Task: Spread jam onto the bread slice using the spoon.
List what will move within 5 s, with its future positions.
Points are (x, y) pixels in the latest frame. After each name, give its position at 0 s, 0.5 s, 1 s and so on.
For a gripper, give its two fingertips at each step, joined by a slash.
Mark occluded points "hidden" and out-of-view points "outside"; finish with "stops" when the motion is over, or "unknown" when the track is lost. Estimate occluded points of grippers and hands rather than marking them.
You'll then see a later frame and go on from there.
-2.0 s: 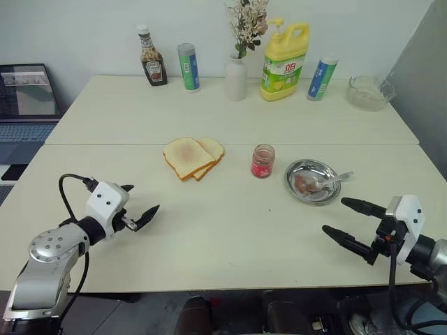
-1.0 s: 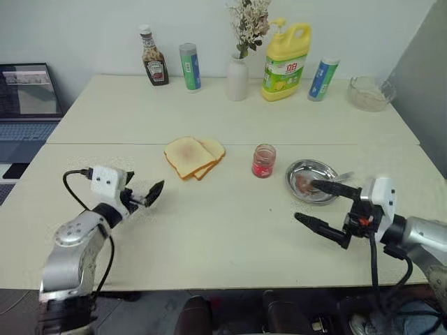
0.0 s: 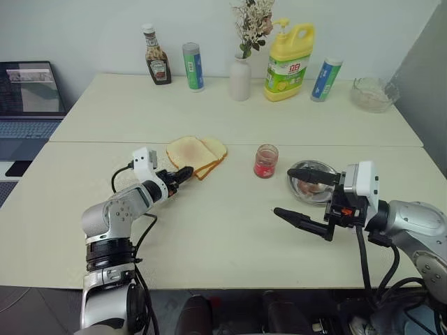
white bread slice: (191, 156) (187, 159) (191, 177) (227, 230) (224, 226) stops
left gripper: (193, 168)/(186, 175) (186, 173)/(182, 179) (186, 186)/(183, 190) (215, 250)/(210, 248) (210, 253)/(200, 239) (201, 229)/(189, 204) (229, 207)/(219, 170) (243, 214)/(236, 174) (247, 216)/(241, 176) (247, 216)/(240, 176) (242, 210)/(233, 172)
right gripper: (273, 209)/(287, 172) (273, 209)/(287, 171) (285, 232)/(294, 193) (292, 252)/(297, 209) (291, 253)/(295, 209) (312, 220)/(326, 189) (348, 174)/(368, 162) (349, 173)/(351, 165) (341, 173)/(338, 164) (340, 174)/(337, 166) (348, 164)/(345, 157)

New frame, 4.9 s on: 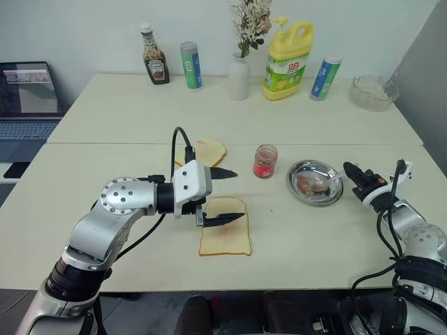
metal spoon: (331, 179) (333, 156) (284, 129) (277, 138) (270, 146) (267, 152) (268, 151) (269, 150) (269, 147) (271, 143) (275, 140)
left gripper: (245, 214)/(238, 174) (228, 194)/(212, 163) (228, 191)/(212, 162) (230, 191)/(213, 162) (231, 191)/(214, 162) (231, 191)/(214, 163) (230, 192)/(214, 164) stops
right gripper: (347, 170)/(344, 163) (351, 140)/(349, 132) (286, 112)/(283, 104) (273, 122)/(273, 116) (261, 133)/(264, 127) (257, 139)/(261, 135) (262, 139)/(263, 134) (266, 139)/(265, 133) (270, 136)/(268, 130) (275, 132)/(273, 125) (282, 127)/(280, 120)

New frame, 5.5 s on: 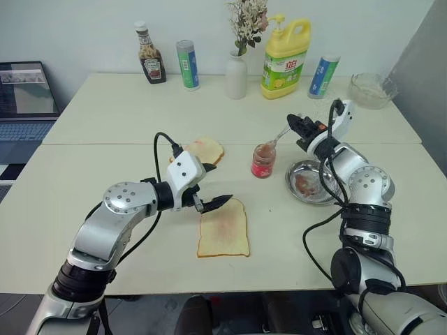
metal spoon: (279, 137) (283, 134) (276, 128) (239, 160) (221, 202) (215, 196) (220, 189) (229, 194) (229, 197) (226, 212) (226, 200)
left gripper: (233, 195)/(217, 167) (241, 189)/(224, 162) (237, 187)/(220, 159) (199, 215)/(183, 187) (187, 240)/(173, 209) (197, 242)/(183, 210) (198, 241)/(184, 210) (198, 241)/(184, 210) (198, 239)/(185, 207) (198, 239)/(185, 207) (196, 247)/(184, 215)
right gripper: (290, 122)/(288, 115) (296, 122)/(294, 114) (292, 111)/(290, 103) (245, 136)/(244, 129) (211, 183)/(214, 177) (203, 183)/(206, 177) (211, 172)/(215, 166) (233, 175)/(231, 169) (236, 178)/(233, 172) (234, 195)/(232, 189) (236, 183)/(233, 177)

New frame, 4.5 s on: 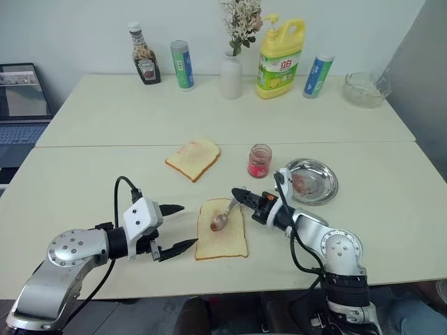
metal spoon: (226, 212) (226, 200) (226, 216) (226, 197) (224, 228) (233, 204) (236, 218) (234, 208) (239, 198) (232, 200) (237, 198)
left gripper: (198, 239)/(185, 207) (196, 247)/(184, 215) (193, 248)/(182, 216) (193, 249)/(182, 216) (191, 253)/(181, 219) (191, 251)/(181, 217) (193, 249)/(182, 216) (191, 255)/(182, 220) stops
right gripper: (234, 195)/(232, 189) (236, 183)/(233, 177) (233, 197)/(230, 191) (235, 179)/(232, 173) (232, 208)/(229, 202) (242, 188)/(240, 181) (247, 201)/(244, 195) (243, 192)/(240, 186) (244, 181)/(242, 175) (229, 184)/(233, 178) (238, 182)/(239, 176)

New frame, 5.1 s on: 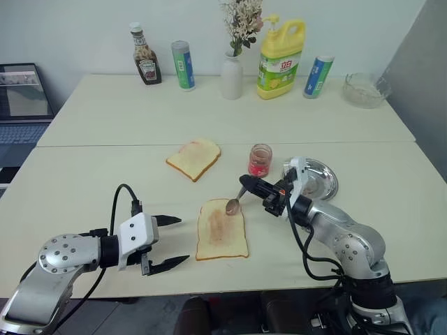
metal spoon: (238, 198) (236, 213) (237, 205) (236, 219) (250, 215) (329, 176) (333, 172) (329, 174) (328, 180) stops
left gripper: (190, 255)/(182, 220) (191, 257)/(184, 221) (192, 254)/(185, 219) (195, 251)/(188, 216) (204, 246)/(197, 209) (240, 224)/(235, 183) (263, 215)/(256, 175) (265, 208)/(258, 168) (265, 207)/(258, 167) (251, 206)/(242, 169) (230, 206)/(219, 171)
right gripper: (240, 181)/(241, 176) (245, 196)/(242, 191) (245, 189)/(243, 183) (247, 203)/(245, 198) (260, 197)/(258, 191) (345, 164)/(342, 156) (351, 165)/(349, 157) (346, 165)/(343, 158) (335, 170)/(332, 162) (330, 181)/(334, 169) (324, 190)/(339, 172)

